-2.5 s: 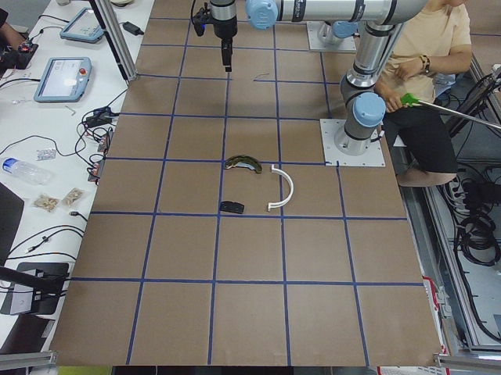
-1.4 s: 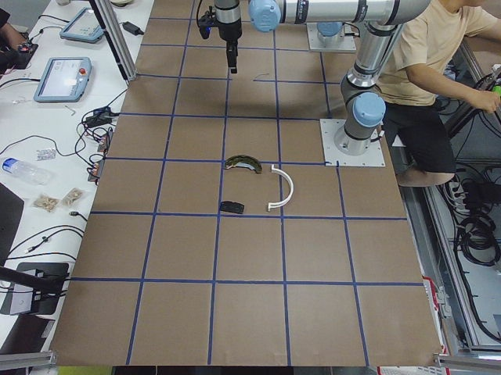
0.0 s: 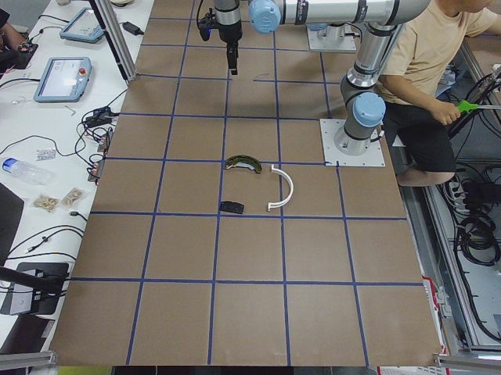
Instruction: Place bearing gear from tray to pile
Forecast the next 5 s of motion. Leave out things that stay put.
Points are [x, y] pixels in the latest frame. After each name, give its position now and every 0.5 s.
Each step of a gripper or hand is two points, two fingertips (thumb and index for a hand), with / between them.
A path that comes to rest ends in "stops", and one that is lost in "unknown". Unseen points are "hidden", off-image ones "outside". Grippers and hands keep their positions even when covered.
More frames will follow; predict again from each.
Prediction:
hand on the left: [457, 109]/[458, 117] [456, 109]/[457, 117] [455, 108]/[456, 117] [460, 108]/[462, 116] [472, 107]/[474, 116] [484, 106]/[486, 116] outside outside outside outside outside
robot's right gripper: outside outside outside outside outside outside outside outside outside outside [213, 8]/[211, 5]

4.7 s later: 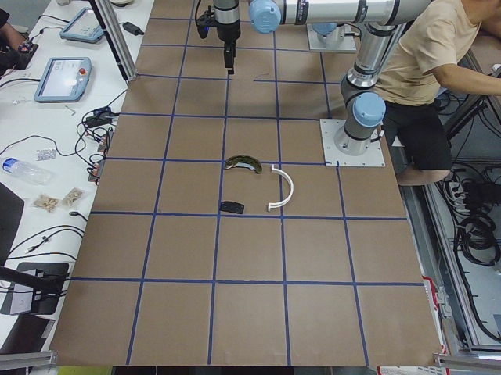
robot's left gripper: [231, 75]/[233, 59] [231, 72]/[233, 56] [232, 73]/[234, 57] [231, 75]/[233, 59] [228, 78]/[230, 62] [230, 79]/[232, 63] [233, 82]/[236, 68] [231, 88]/[235, 75] [230, 93]/[234, 81] [231, 95]/[234, 86] [232, 95]/[233, 89]
robot's right gripper: outside [211, 18]/[209, 15] [214, 52]/[214, 50] [229, 80]/[228, 77] [230, 85]/[229, 79] [210, 41]/[212, 31] [210, 3]/outside outside outside outside outside

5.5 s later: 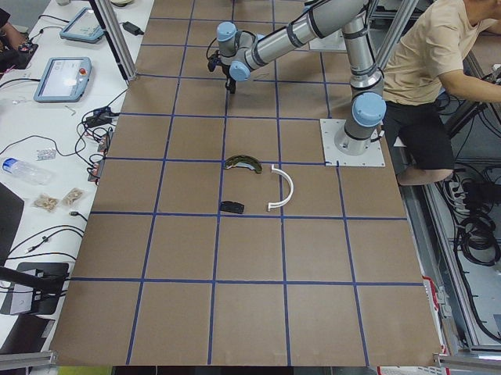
small black bearing gear: [233, 90] [220, 99] [208, 108] [211, 130] [222, 156] [229, 170] [235, 175] [239, 176] [243, 178] stops
small black bearing gear: hidden hidden hidden hidden [217, 42] [234, 80] [237, 89] stops
robot's left gripper: [232, 94]/[233, 91] [223, 90]/[225, 87] [206, 101]/[207, 97] [211, 134]/[213, 130] [226, 164]/[227, 159] [231, 175]/[232, 170] [237, 175]/[238, 170] [242, 177]/[243, 173] [244, 180]/[245, 176] [239, 184]/[242, 167] [216, 156]/[221, 139]
robot's right gripper: outside outside outside [211, 7]/[211, 4] [216, 51]/[216, 48] [234, 87]/[234, 84] [230, 83]/[231, 73] [216, 23]/[217, 12] outside outside outside

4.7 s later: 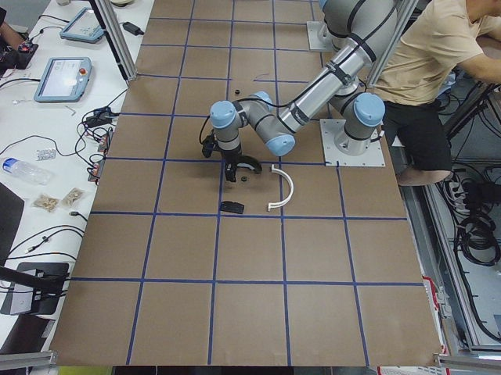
small black bearing gear: [237, 92] [237, 92] [237, 92] [237, 92] [237, 92] [237, 92] [235, 92] [226, 93] [217, 93] [210, 113] [212, 143]
hand on the left: outside outside outside outside [499, 95]/[499, 109] [499, 91]/[499, 105] [499, 87]/[496, 101] [492, 86]/[490, 99] [486, 86]/[483, 96] [490, 87]/[487, 97] [498, 90]/[496, 100]
robot's left gripper: [233, 180]/[237, 163] [211, 137]/[215, 120] [216, 96]/[219, 81] [223, 92]/[227, 78] [232, 98]/[236, 84] [234, 97]/[238, 85] [235, 98]/[239, 88] [235, 97]/[237, 92] [224, 93]/[225, 89] [205, 109]/[205, 105] [216, 156]/[216, 151]

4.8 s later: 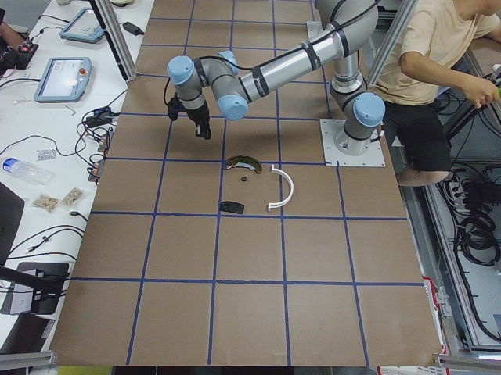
small black bearing gear: [207, 137] [219, 153] [231, 169] [243, 186] stops
hand on the left: [498, 90]/[496, 100] outside outside outside outside outside outside outside outside [428, 99]/[425, 108] [420, 104]/[416, 113]
robot's left gripper: [208, 138]/[208, 133] [228, 173]/[228, 167] [238, 181]/[238, 175] [244, 186]/[245, 181] [245, 187]/[246, 181] [242, 191]/[243, 171] [230, 163]/[232, 143] [213, 113]/[219, 96] [216, 80]/[221, 64] [224, 63]/[230, 49] [230, 66]/[236, 50]

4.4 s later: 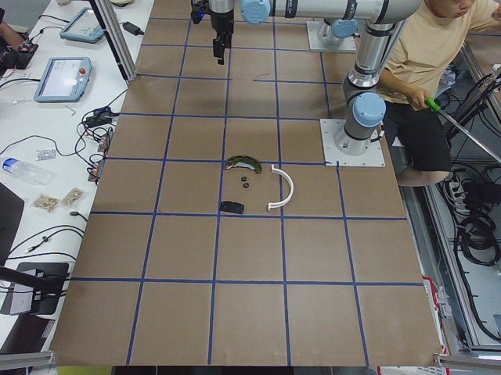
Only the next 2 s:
hand on the left: [430, 98]/[427, 107] [422, 103]/[418, 112] [413, 108]/[409, 117] [415, 104]/[410, 114] [420, 98]/[415, 108]
hand on the right: outside outside [409, 138]/[401, 136] [412, 133]/[405, 131] [416, 127]/[409, 125]
robot's left gripper: [222, 65]/[228, 50] [229, 65]/[235, 49] [232, 67]/[238, 51] stops

